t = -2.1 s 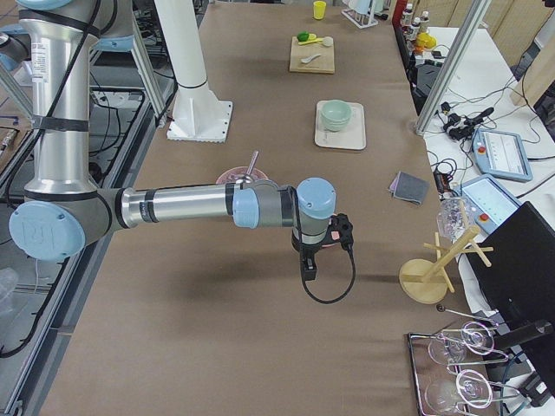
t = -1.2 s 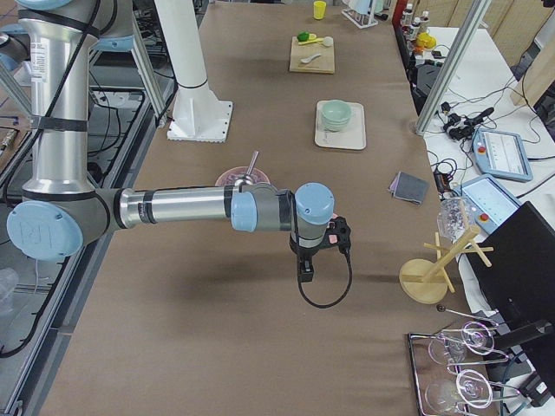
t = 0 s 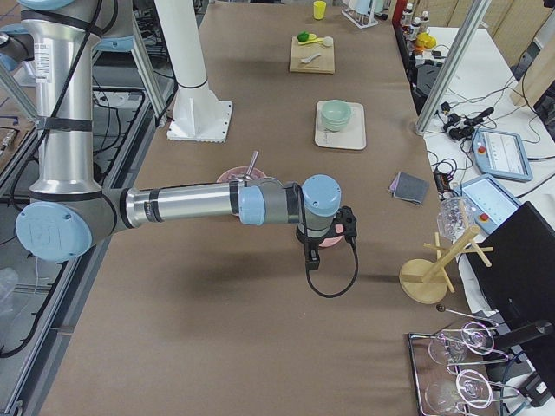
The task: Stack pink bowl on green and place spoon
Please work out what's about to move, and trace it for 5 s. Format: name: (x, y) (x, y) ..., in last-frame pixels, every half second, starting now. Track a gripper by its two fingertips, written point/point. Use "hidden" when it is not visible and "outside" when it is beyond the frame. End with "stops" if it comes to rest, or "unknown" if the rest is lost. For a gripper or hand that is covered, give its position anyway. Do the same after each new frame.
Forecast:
small pink bowl: (322, 231) (322, 231) (322, 231) (322, 231) (322, 231) (334, 202) (349, 169) (345, 143) (340, 118) (336, 98) (336, 100)
robot's left gripper: outside outside/(313, 1) (315, 11)/(316, 16) (315, 19)/(317, 25) (314, 20)/(317, 26) (312, 26)/(314, 33) (312, 37)/(316, 44) (314, 46)/(320, 52) (312, 53)/(316, 57) stops
robot's right gripper: (305, 233)/(309, 263) (322, 214)/(326, 240) (331, 219)/(337, 241) (335, 233)/(339, 254) (333, 240)/(335, 252) (335, 232)/(335, 233) (346, 183)/(346, 184) (347, 141)/(347, 142) (339, 114)/(338, 115) (333, 108)/(332, 109) (333, 109)/(333, 110)

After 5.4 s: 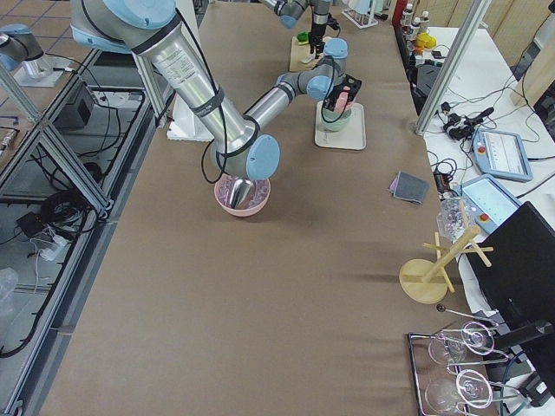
white spoon: (310, 58) (311, 58) (312, 59) (315, 62) (324, 74) (333, 86) (341, 96) (344, 101) (343, 103) stops
robot's left gripper: (311, 54)/(316, 59) (312, 55)/(316, 59) (314, 58)/(314, 58) (317, 59)/(318, 59) (329, 69)/(330, 69) (338, 86)/(338, 87) (348, 96)/(349, 96) (346, 100)/(347, 101) (338, 80)/(346, 84) (325, 38)/(326, 45) (317, 10)/(312, 17)
robot's right gripper: (332, 110)/(332, 111) (334, 106)/(330, 113) (342, 97)/(334, 113) (348, 98)/(338, 115) (352, 129)/(345, 150) (346, 175)/(344, 199) (339, 206)/(342, 230) (338, 202)/(342, 225) (338, 197)/(342, 220) (339, 200)/(343, 223) (336, 214)/(342, 240)

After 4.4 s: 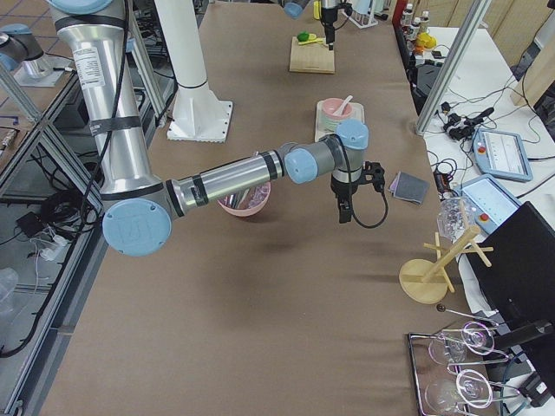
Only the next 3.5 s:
robot's left gripper: (328, 46)/(331, 52) (318, 12)/(314, 20) (311, 5)/(305, 11) stops
robot's right gripper: (339, 199)/(343, 222) (337, 211)/(342, 236) (332, 222)/(339, 248) (330, 232)/(335, 259) (320, 252)/(324, 280) (316, 258)/(321, 286) stops

